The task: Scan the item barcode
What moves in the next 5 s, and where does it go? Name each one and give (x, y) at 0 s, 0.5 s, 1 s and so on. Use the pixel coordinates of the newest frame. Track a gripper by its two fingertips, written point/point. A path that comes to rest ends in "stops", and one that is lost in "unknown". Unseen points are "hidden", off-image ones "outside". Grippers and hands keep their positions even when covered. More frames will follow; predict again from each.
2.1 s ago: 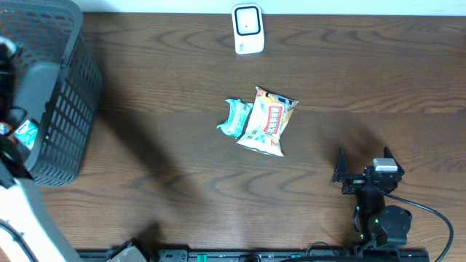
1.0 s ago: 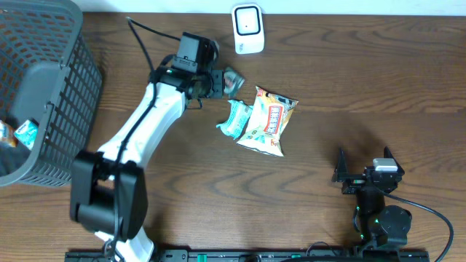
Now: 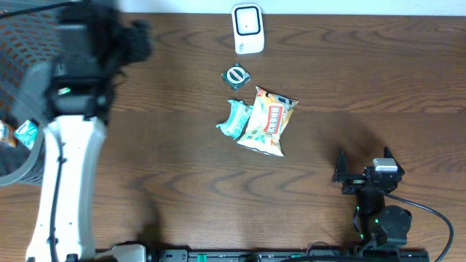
small teal tissue pack: (26, 134) (26, 134) (26, 134) hidden hidden hidden hidden (143, 17) (185, 44) (254, 89) (251, 95)
robot's left gripper: (112, 26)/(138, 22) outside/(9, 71) (13, 127)/(29, 108) (29, 134)/(47, 120) (26, 143)/(44, 130) (34, 139)/(36, 137) (8, 77)/(10, 74) (87, 21)/(90, 19) (222, 54)/(226, 54) (245, 88)/(255, 90) (234, 83)/(255, 86)

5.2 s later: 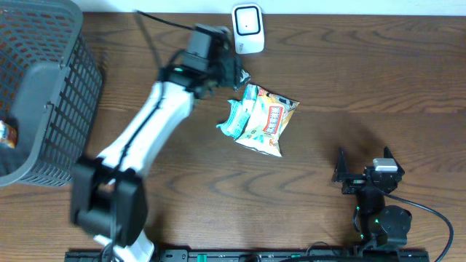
small orange pack: (5, 134) (5, 134) hidden hidden hidden hidden hidden hidden hidden (172, 45) hidden
robot's left gripper: (216, 64)/(239, 65) (62, 18)/(97, 9) outside outside/(11, 112) outside/(21, 122) outside/(22, 126) (12, 137)/(15, 137) outside (59, 21)/(61, 20) (201, 65)/(203, 65) (223, 90)/(232, 90)

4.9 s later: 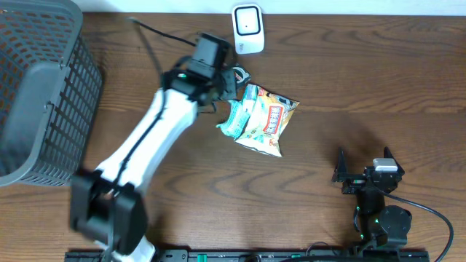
robot's left gripper: (222, 84)/(229, 84) (218, 100)/(233, 102) (206, 78)/(229, 80) (183, 95)/(205, 96) (129, 118)/(172, 112) (89, 127)/(127, 104) (68, 140)/(103, 112) stops
robot's right gripper: (341, 148)/(382, 148) (341, 148)/(382, 148) (341, 148)/(382, 148) (341, 148)/(382, 148) (341, 148)/(382, 148) (341, 148)/(382, 148) (341, 148)/(382, 148) (341, 148)/(382, 148) (341, 148)/(382, 148) (329, 151)/(366, 145) (321, 170)/(345, 143)

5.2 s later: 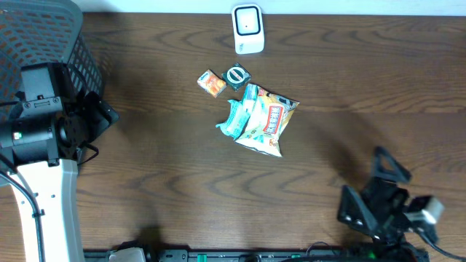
small teal tissue pack: (250, 97) (250, 97) (250, 97) (250, 97) hidden hidden hidden (224, 93) (212, 114) (202, 114) (202, 114)
robot's right gripper: (352, 185)/(380, 149) (355, 142)/(406, 107) (296, 58)/(327, 36) (259, 67)/(290, 56) (243, 83)/(270, 78) (233, 97)/(260, 94) (244, 99)/(246, 99) (216, 93)/(217, 93) (216, 104)/(242, 100) (257, 110)/(290, 109) (273, 136)/(290, 135)

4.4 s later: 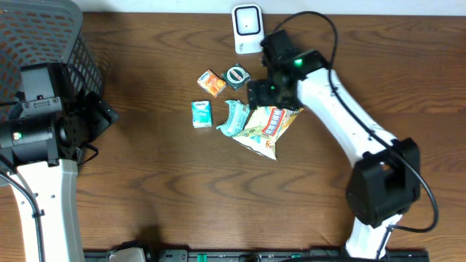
yellow snack bag: (269, 125) (269, 126) (277, 127) (288, 127) (288, 127) (293, 136) (292, 134) (290, 129) (288, 124) (288, 124) (282, 104)
robot's right gripper: (252, 104)/(284, 103) (270, 133)/(291, 132) (288, 130)/(307, 128) (301, 108)/(331, 103) (296, 117)/(296, 117) (299, 138)/(299, 138) (292, 119)/(297, 119) (283, 117)/(288, 117) (286, 90)/(293, 90) (294, 143)/(300, 142) (278, 128)/(287, 128)

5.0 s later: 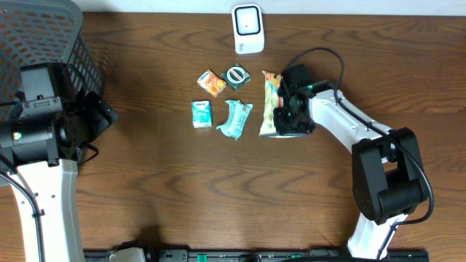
robot's right gripper: (278, 128)/(287, 128) (277, 97)/(297, 97) (274, 113)/(298, 111) (268, 92)/(302, 89) (250, 100)/(283, 91) (248, 104)/(281, 93) (239, 107)/(272, 97) (248, 108)/(279, 98) (258, 113)/(287, 100) (268, 110)/(293, 99) (284, 107)/(294, 104)

